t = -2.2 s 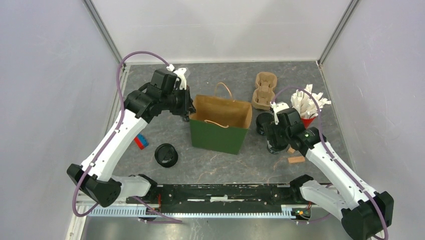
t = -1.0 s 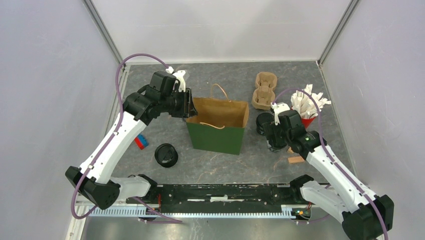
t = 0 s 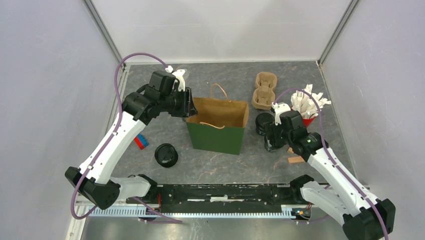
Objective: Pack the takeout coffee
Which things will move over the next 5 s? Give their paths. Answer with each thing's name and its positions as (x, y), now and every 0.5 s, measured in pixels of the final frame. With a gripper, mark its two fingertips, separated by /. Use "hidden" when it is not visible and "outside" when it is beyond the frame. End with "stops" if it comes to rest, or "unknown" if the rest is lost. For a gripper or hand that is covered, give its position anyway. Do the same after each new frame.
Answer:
black lidded coffee cup: (274, 140) (272, 142) (272, 143) (273, 144) (273, 144) (274, 144) (274, 142) (274, 125) (266, 100) (248, 101) (229, 108)
robot's right gripper: (267, 138)/(282, 134) (266, 141)/(281, 136) (265, 142)/(283, 137) (266, 141)/(284, 136) (265, 139)/(282, 134) (266, 140)/(282, 136) (267, 140)/(282, 136) (270, 121)/(286, 116) (264, 95)/(280, 89) (248, 96)/(261, 88) (228, 106)/(240, 96)

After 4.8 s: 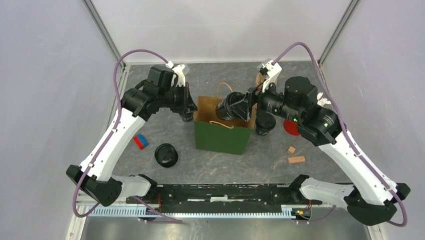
green paper bag: (224, 125) (220, 125) (219, 125) (219, 127) (219, 127) (217, 131) (216, 134) (217, 138) stops
black lidded coffee cup: (232, 107) (224, 111) (220, 113) (215, 123) (215, 127) (214, 131) (213, 133) (213, 136) (211, 136) stops
robot's left gripper: (197, 109)/(197, 109) (187, 110)/(194, 109) (184, 106)/(193, 105) (196, 111)/(196, 111) (200, 110)/(200, 110) (189, 119)/(198, 121) (186, 127)/(195, 128) (192, 132)/(192, 132) stops
robot's right gripper: (231, 105)/(243, 95) (218, 112)/(229, 99) (213, 118)/(221, 102) (212, 130)/(216, 114) (210, 129)/(213, 112) (215, 142)/(217, 125) (214, 142)/(216, 126) (215, 147)/(215, 131) (213, 146)/(212, 131) (213, 143)/(212, 128) (211, 146)/(209, 131)

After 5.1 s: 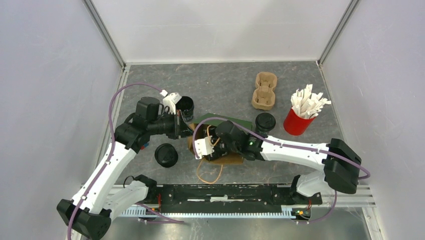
robot's right gripper: (212, 146)/(210, 131) (213, 143)/(211, 127) (213, 139)/(212, 124) (213, 141)/(211, 126) (212, 140)/(210, 125) (212, 139)/(210, 124) (212, 139)/(210, 123) (212, 141)/(210, 123) (212, 141)/(210, 122) (210, 137)/(210, 129) (208, 135)/(208, 131)

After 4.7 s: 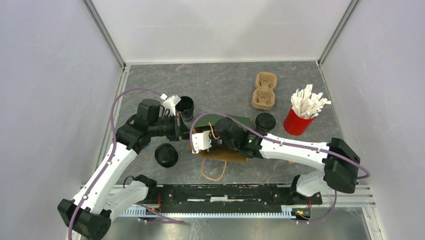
robot's left gripper: (195, 136)/(195, 136) (195, 136)/(195, 136) (195, 137)/(195, 137) (195, 137)/(195, 137) (192, 132)/(192, 132) (191, 132)/(191, 132) (191, 130)/(191, 130) (190, 130)/(190, 130) stops
robot's right gripper: (209, 136)/(209, 130) (207, 135)/(207, 131) (208, 134)/(208, 130) (207, 133)/(207, 129) (207, 138)/(207, 128) (202, 140)/(202, 128) (198, 137)/(199, 121) (196, 119)/(201, 100) (222, 84)/(237, 74) (255, 113)/(271, 106) (262, 111)/(277, 105)

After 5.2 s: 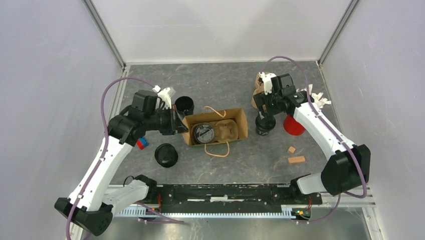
black lidded coffee cup: (265, 124) (265, 124) (265, 124) (265, 124) (268, 115) (264, 99) (256, 102) (246, 111) (237, 118) (230, 121) (223, 123)
robot's right gripper: (259, 114)/(275, 107) (258, 118)/(273, 111) (258, 123)/(273, 116) (259, 123)/(272, 116) (262, 115)/(276, 108) (262, 98)/(278, 87) (261, 111)/(275, 99) (250, 117)/(261, 103) (237, 127)/(246, 110) (223, 138)/(227, 118) (220, 134)/(222, 114)

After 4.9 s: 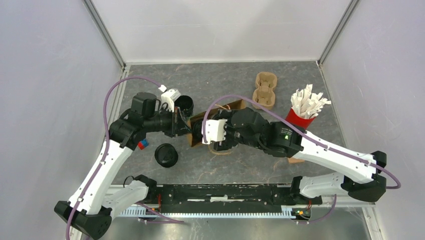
black lidded coffee cup: (224, 123) (221, 125) (218, 134) (212, 134) hidden hidden hidden hidden (219, 124) stops
robot's left gripper: (192, 131)/(192, 131) (191, 131)/(191, 131) (191, 129)/(194, 130) (184, 130)/(191, 131) (181, 135)/(189, 136) (181, 136)/(188, 137) (185, 135)/(189, 135) (188, 136)/(188, 136) stops
robot's right gripper: (221, 135)/(223, 114) (223, 135)/(223, 115) (222, 146)/(220, 126) (213, 148)/(212, 129) (205, 143)/(205, 124) (203, 140)/(205, 121) (203, 138)/(205, 119) (215, 134)/(213, 115) (224, 131)/(219, 114) (224, 131)/(217, 115) (226, 129)/(220, 114)

